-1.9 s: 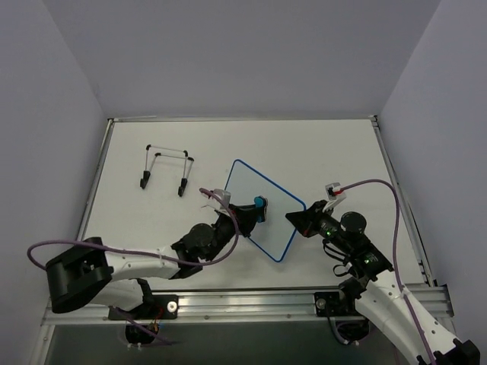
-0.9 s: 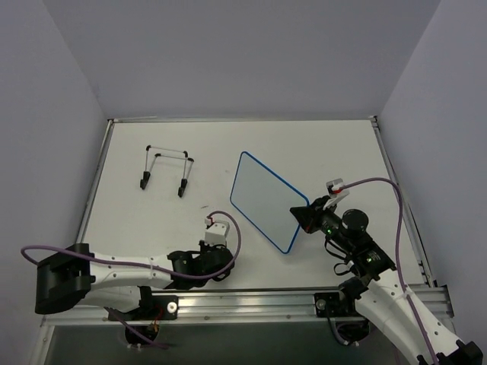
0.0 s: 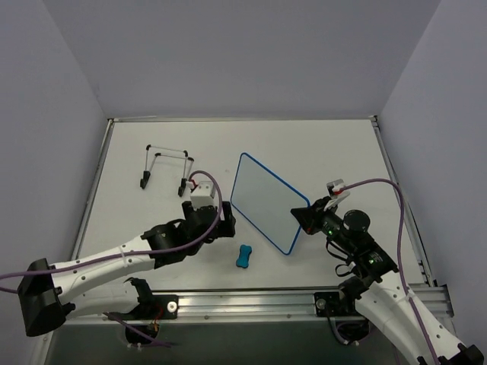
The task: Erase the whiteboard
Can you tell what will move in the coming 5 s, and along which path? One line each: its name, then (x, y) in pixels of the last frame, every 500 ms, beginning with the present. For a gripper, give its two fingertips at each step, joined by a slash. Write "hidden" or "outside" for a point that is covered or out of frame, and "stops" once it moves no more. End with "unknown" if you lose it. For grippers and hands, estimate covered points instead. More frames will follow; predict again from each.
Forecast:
blue-framed whiteboard: (268, 203) (268, 193) (251, 166) (220, 139) (185, 144) (170, 150) (170, 155) (169, 159) (164, 157) stops
robot's left gripper: (209, 218)/(235, 219) (205, 190)/(228, 190) (167, 193)/(194, 188) (140, 208)/(170, 205) (125, 208)/(155, 201) (129, 205)/(158, 198) stops
robot's right gripper: (292, 209)/(292, 209) (293, 201)/(293, 201) (278, 175)/(278, 175) (251, 145)/(251, 145) (215, 142)/(215, 142) (200, 146)/(200, 146) (199, 150)/(199, 150) (198, 155)/(198, 155) (194, 150)/(194, 150) (194, 145)/(194, 145) (195, 144)/(195, 144)

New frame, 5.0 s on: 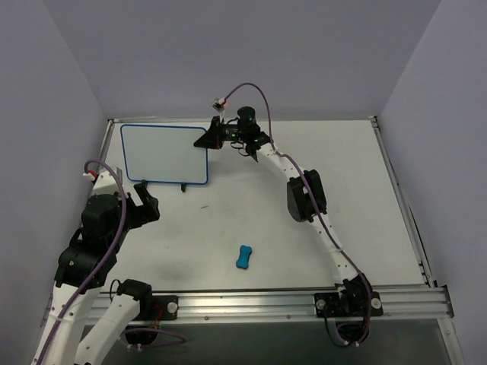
robot's left gripper: (128, 205)/(157, 198) (127, 205)/(156, 199) (127, 205)/(156, 199) (128, 205)/(156, 199) (127, 205)/(156, 199) (121, 204)/(149, 196) (116, 204)/(144, 194) (101, 208)/(131, 198) (100, 213)/(131, 204) (106, 213)/(137, 206) (107, 213)/(137, 206)
robot's right gripper: (195, 144)/(195, 144) (195, 143)/(196, 143) (197, 145)/(200, 141) (196, 154)/(205, 144) (202, 144)/(209, 135) (245, 135)/(261, 127) (308, 143)/(337, 144) (353, 174)/(386, 184) (367, 182)/(400, 193) (360, 182)/(394, 192) (356, 182)/(389, 191)

